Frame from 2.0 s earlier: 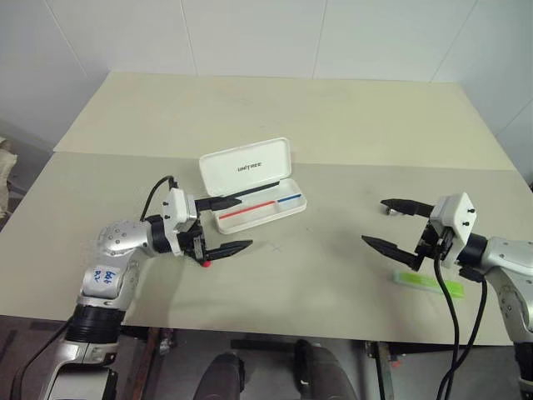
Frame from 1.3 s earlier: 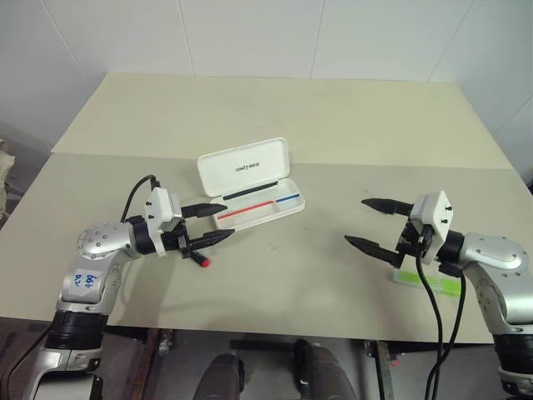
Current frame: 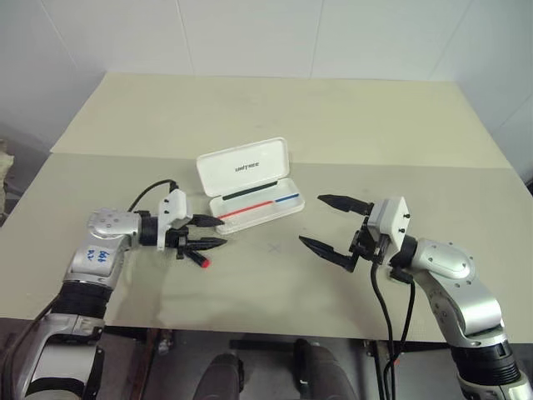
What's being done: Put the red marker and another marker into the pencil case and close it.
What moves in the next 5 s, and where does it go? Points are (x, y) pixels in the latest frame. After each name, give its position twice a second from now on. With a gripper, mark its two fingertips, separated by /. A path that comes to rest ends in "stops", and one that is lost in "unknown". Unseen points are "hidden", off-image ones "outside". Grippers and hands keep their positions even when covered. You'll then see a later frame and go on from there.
white pencil case: (251, 186) (251, 186) (245, 183) (255, 191) (271, 201) (290, 216) (293, 222) (296, 227) stops
left gripper: (225, 223)/(227, 241) (235, 221)/(236, 239) (236, 224)/(238, 243) (233, 227)/(236, 235) (242, 237)/(244, 244) (257, 249)/(257, 262) (264, 251)/(262, 276) (271, 253)/(266, 291) (265, 225)/(272, 262) (207, 178)/(239, 193) (155, 218)/(189, 206)
right gripper: (317, 198)/(299, 237) (317, 191)/(297, 232) (317, 188)/(297, 229) (316, 179)/(295, 223) (330, 192)/(311, 235) (347, 204)/(330, 247) (343, 203)/(327, 246) (340, 202)/(323, 246) (332, 207)/(317, 249) (321, 208)/(312, 251) (316, 207)/(310, 251)

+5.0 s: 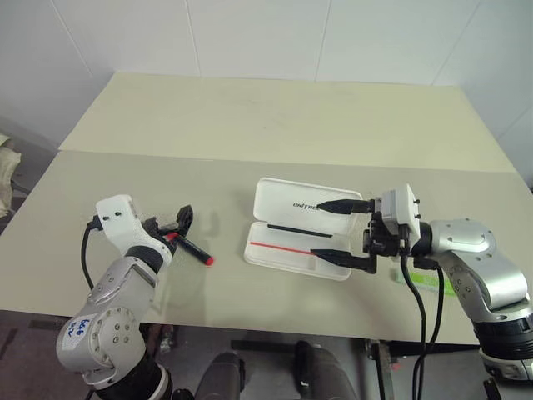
black marker with red cap: (185, 248) (185, 248) (185, 248) (191, 242) (190, 244) (170, 219) (188, 153) (233, 164) (259, 195) (286, 227) (289, 236)
left gripper: (155, 218)/(189, 206) (161, 233)/(197, 221) (162, 241)/(194, 231) (172, 238)/(198, 224) (180, 235)/(188, 229) (158, 212)/(166, 205) (181, 135)/(187, 137) (234, 144)/(239, 150) (267, 180)/(268, 189) (300, 215)/(297, 228) (314, 210)/(307, 245)
right gripper: (316, 207)/(310, 251) (313, 202)/(311, 248) (309, 202)/(308, 248) (308, 200)/(306, 246) (309, 198)/(306, 243) (310, 198)/(306, 244) (317, 196)/(311, 239) (344, 191)/(330, 234) (361, 191)/(342, 233) (379, 192)/(354, 233) (382, 190)/(355, 231)

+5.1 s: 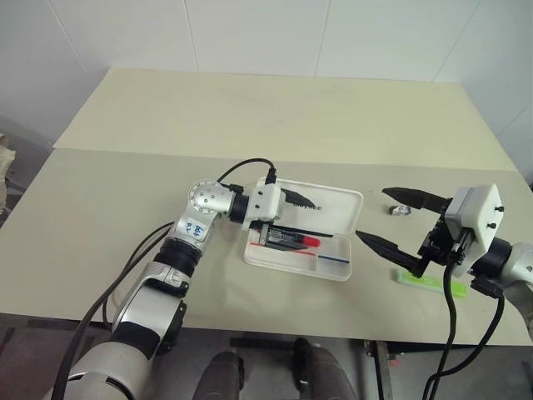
black marker with red cap: (288, 237) (282, 234) (284, 235) (283, 234) (277, 233) stops
green highlighter: (428, 283) (428, 283) (428, 283) (428, 283) (418, 273) (410, 266) (382, 260) (301, 245) (278, 247) (272, 253) (269, 255)
small gray patterned eraser: (395, 209) hidden (395, 209) (395, 209) (382, 203) stops
left gripper: (316, 207)/(308, 248) (293, 182)/(282, 238) (271, 203)/(265, 256) (254, 221)/(247, 274) (253, 216)/(247, 269) (249, 214)/(244, 266) (238, 212)/(235, 261) (219, 219)/(217, 264) (215, 222)/(214, 266) stops
right gripper: (381, 190)/(355, 231) (374, 207)/(356, 243) (393, 238)/(380, 274) (413, 265)/(404, 301) (426, 258)/(418, 287) (416, 257)/(412, 275) (387, 253)/(383, 269) (310, 237)/(305, 256) (285, 240)/(280, 257) (276, 242)/(274, 262) (271, 237)/(271, 266)

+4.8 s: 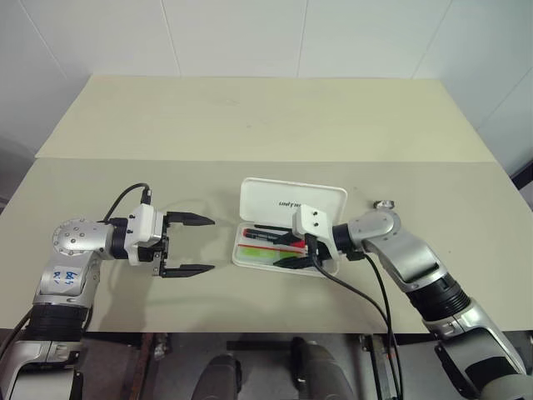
small gray patterned eraser: (382, 203) (382, 203) hidden (382, 203) (382, 203) (382, 203) (382, 205) (381, 206) (381, 204) (378, 205) (359, 235)
left gripper: (215, 223)/(215, 267) (216, 220)/(215, 265) (219, 217)/(221, 260) (243, 202)/(244, 249) (255, 194)/(256, 244) (248, 194)/(252, 244) (237, 191)/(243, 243) (238, 194)/(242, 246) (243, 198)/(246, 250) (251, 204)/(253, 255) (260, 210)/(261, 259)
right gripper: (272, 242)/(272, 264) (270, 231)/(268, 268) (312, 230)/(312, 271) (376, 199)/(373, 233) (378, 185)/(373, 216) (378, 184)/(370, 213) (374, 199)/(370, 213) (371, 206)/(371, 212) (370, 203)/(370, 210) (368, 202)/(367, 208) (346, 229)/(346, 235)

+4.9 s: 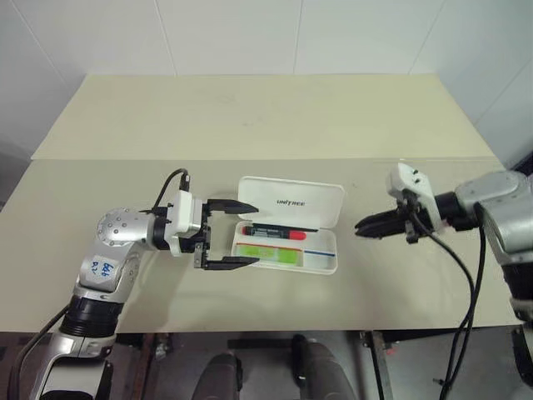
small gray patterned eraser: (368, 233) (322, 246) (318, 252) (316, 255) (320, 254) stops
left gripper: (258, 210)/(260, 259) (266, 209)/(266, 258) (262, 211)/(262, 259) (259, 212)/(259, 260) (256, 211)/(256, 258) (239, 207)/(240, 253) (225, 186)/(227, 217) (214, 161)/(217, 175) (224, 158)/(227, 161) (249, 172)/(251, 175) (261, 199)/(263, 203)
right gripper: (355, 227)/(355, 233) (312, 236)/(311, 242) (308, 243)/(306, 250) (306, 246)/(304, 259) (306, 239)/(302, 266) (338, 222)/(331, 260) (356, 212)/(347, 252) (365, 205)/(356, 246) (368, 199)/(357, 242) (364, 199)/(352, 241) (363, 201)/(351, 243)

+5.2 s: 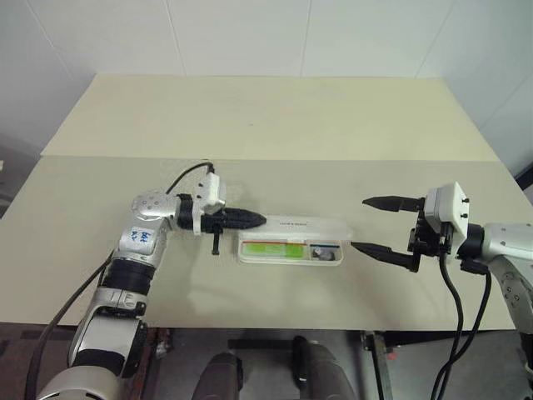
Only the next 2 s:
left gripper: (265, 217)/(266, 221) (274, 233)/(276, 236) (280, 242)/(281, 247) (240, 230)/(242, 233) (203, 229)/(205, 233)
right gripper: (362, 202)/(351, 243) (355, 198)/(344, 243) (351, 202)/(339, 247) (356, 202)/(341, 243) (368, 208)/(355, 248)

